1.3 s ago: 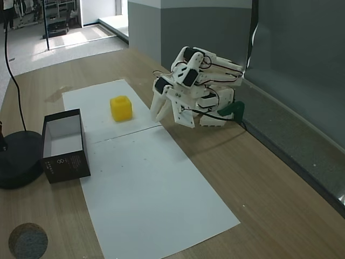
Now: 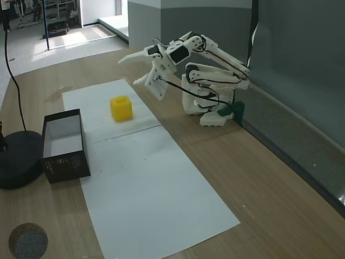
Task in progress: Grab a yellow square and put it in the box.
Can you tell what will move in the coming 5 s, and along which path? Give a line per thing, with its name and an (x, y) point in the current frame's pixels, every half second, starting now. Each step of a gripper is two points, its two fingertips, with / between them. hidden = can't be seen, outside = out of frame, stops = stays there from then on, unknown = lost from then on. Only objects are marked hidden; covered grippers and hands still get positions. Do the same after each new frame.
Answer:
yellow block: (121, 108) (121, 108) (122, 108) (120, 102) (97, 71) (70, 101) (64, 130) (63, 141) stops
gripper: (135, 85)/(119, 69) (137, 91)/(108, 88) (134, 106)/(107, 111) (131, 110)/(118, 113) (102, 73)/(86, 68) (72, 110)/(57, 106) (74, 116)/(44, 111) (85, 65)/(80, 63) (150, 44)/(149, 42) (155, 67)/(155, 67) (146, 113)/(146, 113)

